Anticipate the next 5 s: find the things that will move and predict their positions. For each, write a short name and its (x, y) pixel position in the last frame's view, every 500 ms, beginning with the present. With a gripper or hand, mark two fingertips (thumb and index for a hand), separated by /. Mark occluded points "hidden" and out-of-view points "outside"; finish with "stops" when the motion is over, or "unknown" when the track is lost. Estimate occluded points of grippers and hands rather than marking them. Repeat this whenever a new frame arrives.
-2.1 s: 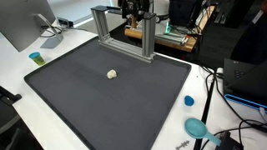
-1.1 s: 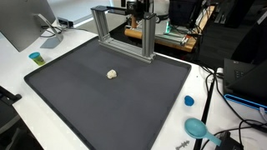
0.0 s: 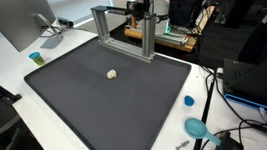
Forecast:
gripper: outside outside outside outside/(138, 1) (126, 2)/(139, 6) (126, 3)/(139, 7) (127, 4)/(139, 7) (129, 5)/(139, 8) stops

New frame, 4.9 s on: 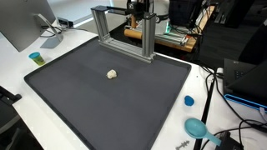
wooden roller with black grip block: (134, 23) (134, 23) (122, 21) (112, 21) (111, 26) (111, 38) (111, 45) (110, 53) (111, 58) (110, 60) (110, 61)
gripper: (129, 6)/(137, 7) (130, 7)/(137, 8) (124, 6)/(131, 7) (104, 3)/(110, 5) (107, 6)/(113, 8) (108, 18)/(115, 20) (107, 25)/(114, 28) (106, 36)/(111, 39) (106, 42)/(112, 45) (106, 44)/(111, 47) (106, 46)/(111, 49)

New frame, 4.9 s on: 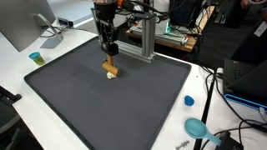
wooden roller with black grip block: (110, 61) (109, 62) (110, 63) (109, 64) (107, 65) (106, 67) (110, 64) (112, 63) (110, 64) (109, 65) (107, 66)
human hand: (249, 1)/(243, 6) (249, 3)/(244, 9) (249, 5)/(243, 12) (249, 4)/(242, 12) (249, 4)/(242, 11) (251, 1)/(246, 6) (253, 2)/(248, 9) (251, 2)/(245, 10) (251, 3)/(244, 11) stops
gripper: (106, 45)/(111, 49) (105, 47)/(110, 50) (106, 47)/(111, 51) (104, 48)/(109, 52) (103, 49)/(108, 53) (102, 51)/(106, 54) (105, 49)/(111, 52) (107, 48)/(112, 52) (105, 49)/(110, 53) (102, 51)/(107, 55) (103, 51)/(108, 54)

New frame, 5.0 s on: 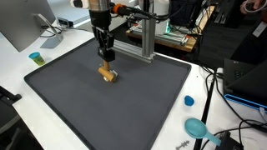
wooden roller with black grip block: (107, 66) (109, 65) (110, 64) (110, 64) (107, 66) (103, 68) (106, 52) (130, 31) (128, 34) (127, 38) (115, 43)
human hand: (249, 4)/(243, 12) (249, 4)/(243, 11) (249, 3)/(242, 11) (248, 3)/(242, 11) (246, 4)/(239, 13) (243, 1)/(238, 6) outside outside outside outside outside
gripper: (103, 51)/(108, 54) (104, 49)/(109, 53) (107, 48)/(112, 52) (105, 49)/(109, 53) (102, 51)/(106, 55) (98, 54)/(102, 57) (98, 33)/(105, 34) (122, 14)/(132, 13) (122, 15)/(132, 15) (119, 22)/(130, 22) (99, 29)/(110, 27)

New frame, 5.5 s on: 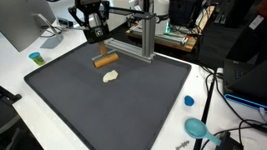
wooden roller with black grip block: (103, 48) (103, 53) (107, 56) (106, 59) (106, 61) (106, 63) (108, 65) (107, 65) (106, 64) (102, 62) (99, 60)
gripper: (93, 35)/(103, 32) (95, 42)/(104, 39) (100, 46)/(108, 42) (100, 48)/(108, 45) (98, 53)/(106, 50) (98, 54)/(106, 50) (100, 56)/(108, 51) (100, 56)/(108, 52) (97, 54)/(104, 50) (94, 52)/(102, 49) (91, 51)/(99, 48)

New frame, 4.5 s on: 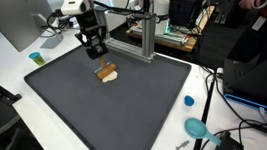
wooden roller with black grip block: (102, 62) (99, 60) (106, 56) (110, 61) (107, 57) (109, 44) (111, 30) (119, 23) (125, 20) (125, 19) (127, 22)
gripper: (94, 52)/(102, 49) (91, 51)/(99, 48) (98, 44)/(107, 41) (104, 52)/(113, 50) (99, 49)/(107, 47) (100, 43)/(109, 41) (104, 11)/(115, 12) (116, 3)/(126, 5) (122, 3)/(130, 4) (121, 1)/(129, 3) (121, 6)/(128, 7)

